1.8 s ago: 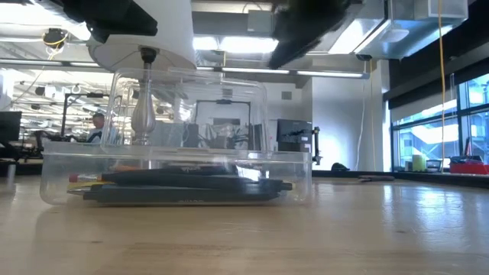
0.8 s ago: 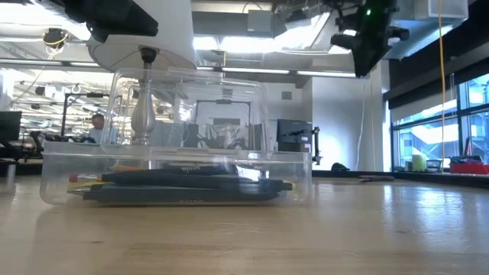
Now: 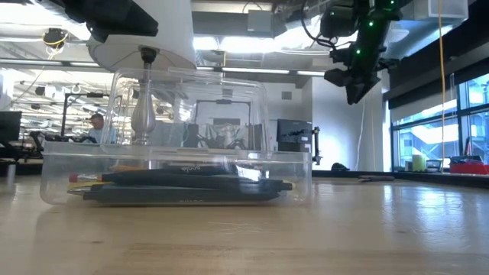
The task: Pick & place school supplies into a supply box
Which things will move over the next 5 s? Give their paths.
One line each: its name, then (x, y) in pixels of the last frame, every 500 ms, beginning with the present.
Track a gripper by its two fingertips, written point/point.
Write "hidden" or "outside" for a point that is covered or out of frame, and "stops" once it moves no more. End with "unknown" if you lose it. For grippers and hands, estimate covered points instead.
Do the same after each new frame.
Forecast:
red and black scissors: (376, 179) (376, 179) (376, 179) (376, 179) (375, 179) (367, 179) (358, 182) (359, 186) (368, 188) (381, 189) (391, 190)
robot's right gripper: (350, 104)/(355, 102) (356, 122)/(365, 119) (359, 146)/(374, 145) (364, 160)/(379, 161) (362, 176)/(378, 176) (359, 180)/(372, 181) (350, 186)/(360, 186) (357, 192)/(361, 191) (344, 181)/(355, 186) (362, 193)/(372, 194) (379, 195)/(378, 199)

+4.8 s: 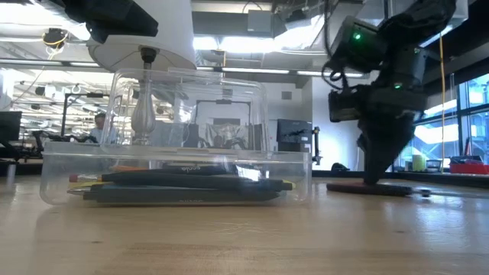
red and black scissors: (389, 190) (394, 190) (400, 190) (399, 190) (395, 189) (391, 189) (349, 105) (298, 62) (239, 46) (188, 70) (193, 102)
robot's right gripper: (379, 197)/(376, 199) (370, 192)/(379, 199) (382, 198)/(379, 199) (384, 200)/(370, 194) (374, 196)/(365, 192) (372, 195)/(365, 192) (342, 130)/(336, 131) outside (187, 8)/(188, 22) (156, 34)/(161, 45) (158, 74)/(164, 82)

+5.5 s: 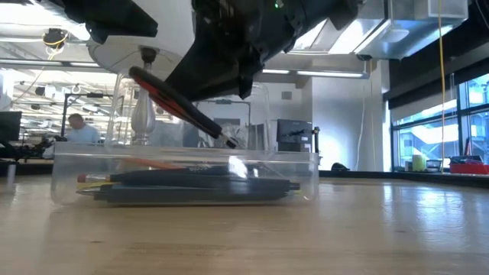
red and black scissors: (197, 118) (196, 117) (195, 116) (195, 115) (197, 117) (196, 115) (196, 115) (192, 110) (191, 110) (192, 110) (189, 131)
robot's left gripper: (157, 32)/(156, 28) (157, 32)/(156, 28) (150, 27)/(147, 21) (114, 7)/outside (135, 25)/(125, 18) (124, 33)/(112, 27) (132, 58)/(119, 64) (135, 59)/(123, 65) (138, 64)/(126, 70) (134, 64)/(121, 69) (131, 65)/(123, 68)
robot's right gripper: (161, 95)/(167, 101) (157, 93)/(163, 100) (156, 93)/(164, 101) (157, 93)/(164, 101) (157, 93)/(164, 101) (158, 92)/(164, 102) (157, 92)/(163, 102) (153, 85)/(159, 95) stops

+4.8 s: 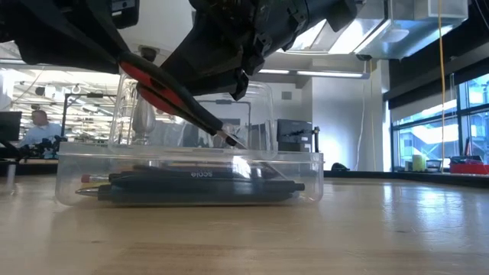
red and black scissors: (193, 110) (182, 162) (180, 173) (180, 173) (180, 173) (180, 173) (180, 173) (182, 173) (185, 173) (181, 172) (178, 172)
clear plastic supply box with hinged lid: (190, 147) (191, 147) (191, 147) (191, 147) (191, 147) (191, 145) (192, 144) (195, 140) (199, 135) (193, 150) (189, 163)
robot's left gripper: (133, 64)/(121, 69) (128, 65)/(127, 65) (125, 66)/(125, 66) (91, 47)/(91, 47) (72, 60)/(72, 60) (58, 133)/(58, 133) (79, 160)/(78, 160) (88, 158)/(88, 158) (98, 152)/(98, 152) (105, 152)/(105, 152) (77, 170)/(76, 170)
robot's right gripper: (153, 85)/(159, 96) (153, 85)/(159, 95) (155, 68)/(159, 80) (270, 38)/(264, 50) (284, 53)/(283, 56) (253, 61)/(255, 64) (232, 96)/(233, 97) (233, 92)/(232, 96) (235, 76)/(232, 84) (227, 128)/(223, 133) (223, 127)/(220, 132)

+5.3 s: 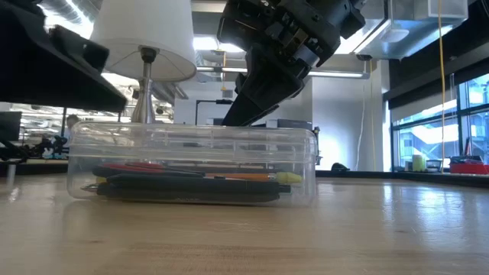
red and black scissors: (180, 172) (174, 172) (167, 172) (164, 172) stops
clear plastic supply box with hinged lid: (192, 163) (184, 165) (176, 167) (174, 167) (170, 167) stops
robot's left gripper: (126, 105)/(126, 105) (179, 126)/(178, 126) (183, 143)/(183, 143) (183, 138)/(183, 138) (183, 138)/(183, 138) (182, 139)/(182, 139) (182, 139)/(182, 139) (182, 139)/(182, 139) (181, 140)/(181, 140) (155, 79)/(155, 79) (156, 93)/(156, 93)
robot's right gripper: (224, 129)/(222, 134) (222, 164)/(219, 165) (221, 164)/(218, 166) (221, 164)/(217, 165) (209, 138)/(206, 140) (205, 80)/(202, 87) (205, 76)/(200, 87) (212, 103)/(205, 116) (216, 149)/(211, 149) (219, 155)/(215, 155) (216, 155)/(217, 155)

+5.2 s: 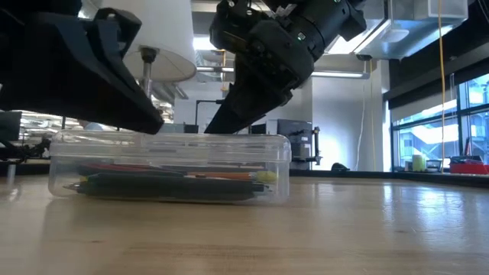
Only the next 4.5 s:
red and black scissors: (162, 171) (164, 171) (168, 171) (175, 171) (178, 172) (180, 172) (186, 172) (201, 172) (208, 173) (212, 173)
clear plastic supply box with hinged lid: (170, 167) (172, 167) (176, 167) (183, 168) (186, 168) (188, 168) (195, 168) (212, 169) (221, 169) (225, 169)
robot's left gripper: (160, 124)/(160, 124) (173, 154)/(173, 154) (176, 150)/(176, 150) (186, 156)/(186, 156) (178, 84)/(178, 84) (163, 138)/(163, 138) (153, 140)/(153, 140) (152, 135)/(152, 135) (153, 64)/(153, 64) (135, 54)/(135, 53)
robot's right gripper: (216, 156)/(217, 155) (218, 157)/(218, 156) (222, 160)/(220, 157) (230, 164)/(225, 160) (231, 166)/(225, 160) (237, 167)/(225, 162) (242, 169)/(228, 163) (240, 162)/(227, 158) (285, 51)/(261, 76) (391, 13)/(356, 44)

